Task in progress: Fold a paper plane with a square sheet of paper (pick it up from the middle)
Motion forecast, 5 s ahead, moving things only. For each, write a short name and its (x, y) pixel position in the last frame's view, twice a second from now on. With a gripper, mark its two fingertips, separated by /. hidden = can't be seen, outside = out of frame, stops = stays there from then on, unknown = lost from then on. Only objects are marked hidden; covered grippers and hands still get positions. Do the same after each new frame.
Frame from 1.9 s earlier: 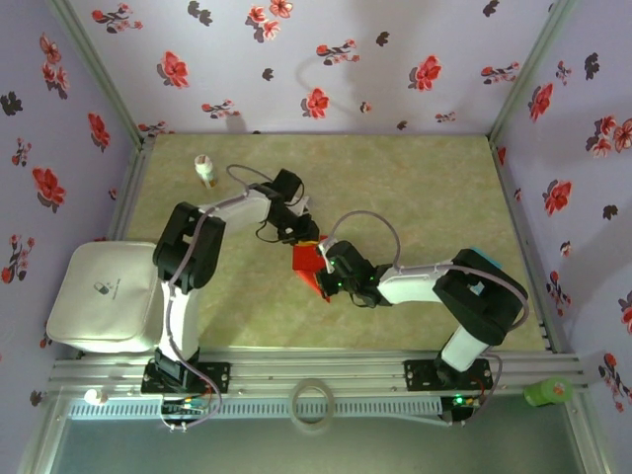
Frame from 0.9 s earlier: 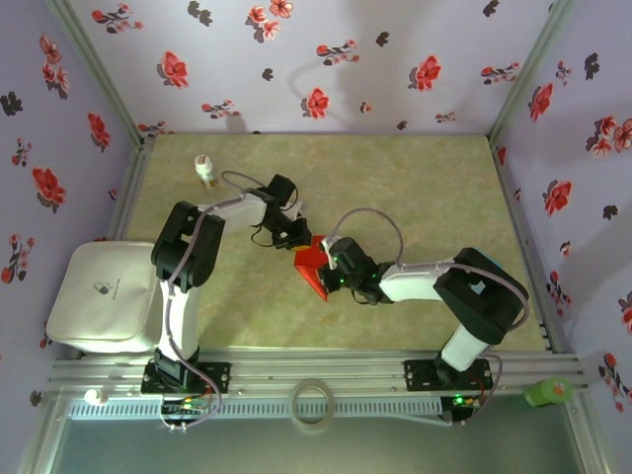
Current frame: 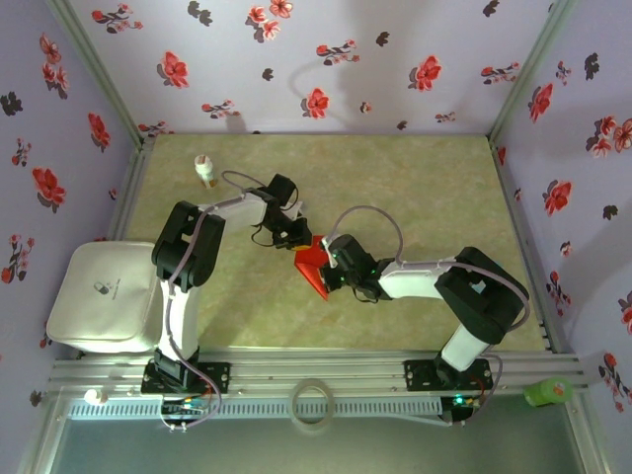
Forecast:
robot's left gripper: (307, 247)/(310, 246) (307, 247)/(310, 246) (307, 247)/(310, 247) (307, 247)/(310, 247) (307, 239)/(314, 237) (310, 256)/(310, 255) (312, 262)/(312, 261) (311, 268)/(311, 268) stops
robot's right gripper: (324, 270)/(325, 270) (325, 270)/(325, 270) (326, 271)/(326, 271) (326, 271)/(326, 271) (326, 271)/(326, 271) (326, 271)/(326, 271) (325, 271)/(325, 271) (325, 271)/(325, 271) (324, 271)/(329, 269) (319, 267)/(322, 267) (307, 281)/(307, 281)

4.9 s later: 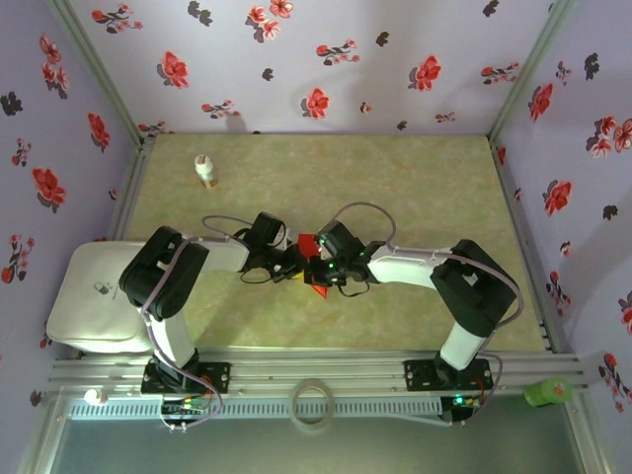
robot's left gripper: (309, 271)/(310, 271) (309, 271)/(310, 271) (309, 271)/(310, 271) (309, 271)/(309, 271) (309, 271)/(309, 271) (309, 271)/(309, 271) (309, 271)/(309, 270) (311, 271)/(312, 270) (308, 273)/(309, 273) (294, 262)/(295, 261) (307, 260)/(308, 260)
robot's right gripper: (306, 279)/(307, 279) (310, 285)/(310, 285) (313, 289)/(313, 289) (320, 295)/(321, 295) (329, 300)/(330, 301) (317, 283)/(317, 283) (315, 287)/(315, 287) stops

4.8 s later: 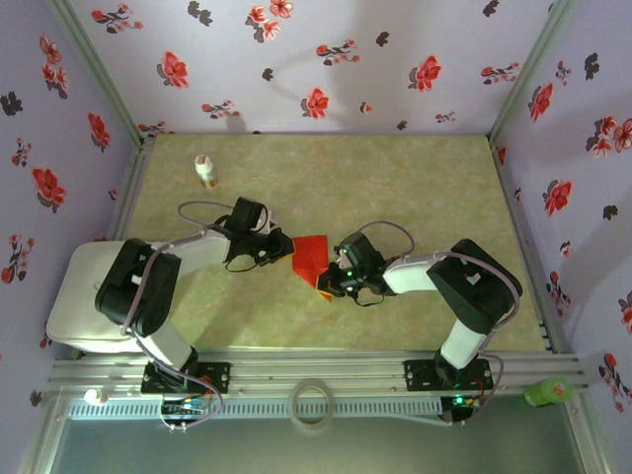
robot's left gripper: (292, 253)/(295, 251) (313, 279)/(313, 278) (316, 280)/(316, 280) (314, 281)/(315, 281) (303, 274)/(303, 274) (292, 267)/(292, 267) (291, 260)/(292, 259) (304, 272)/(304, 272) stops
robot's right gripper: (319, 288)/(319, 288) (320, 288)/(320, 288) (320, 288)/(320, 288) (320, 288)/(320, 288) (320, 287)/(320, 287) (320, 287)/(320, 287) (320, 287)/(320, 287) (320, 286)/(320, 286) (318, 286)/(319, 286) (329, 296)/(330, 296) (345, 296)/(347, 297)

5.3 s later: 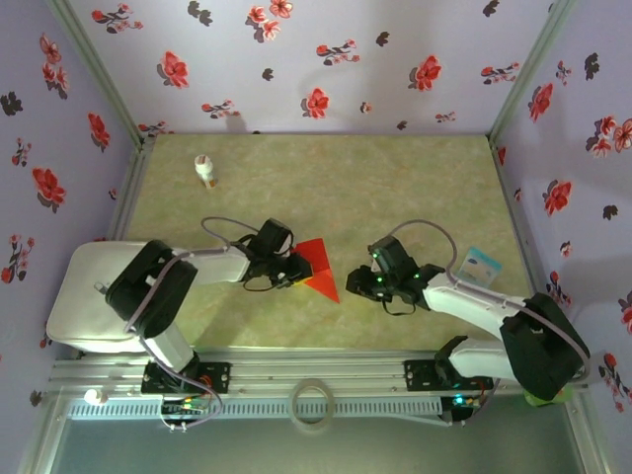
robot's left gripper: (306, 277)/(311, 275) (286, 263)/(295, 257) (285, 266)/(294, 260) (283, 263)/(294, 255) (287, 263)/(297, 255) (292, 260)/(300, 253) (298, 254)/(300, 252) (293, 253)/(293, 253) (296, 254)/(297, 253) stops
robot's right gripper: (349, 285)/(356, 287) (331, 270)/(339, 273) (328, 270)/(330, 271) (329, 268)/(329, 268) (330, 266)/(330, 266) (331, 266)/(331, 266) (331, 265)/(332, 265) (343, 266)/(352, 267) (318, 284)/(329, 276) stops

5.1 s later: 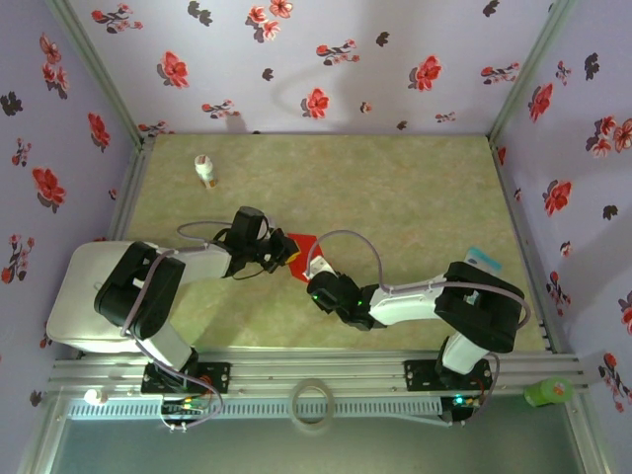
robot's left gripper: (300, 251)/(300, 251) (300, 251)/(300, 251) (299, 252)/(302, 249) (289, 248)/(298, 238) (287, 250)/(296, 240) (288, 248)/(294, 242) (293, 245)/(293, 244) (300, 249)/(300, 248) (303, 248)/(303, 248) (303, 253)/(303, 252) (298, 253)/(298, 252)

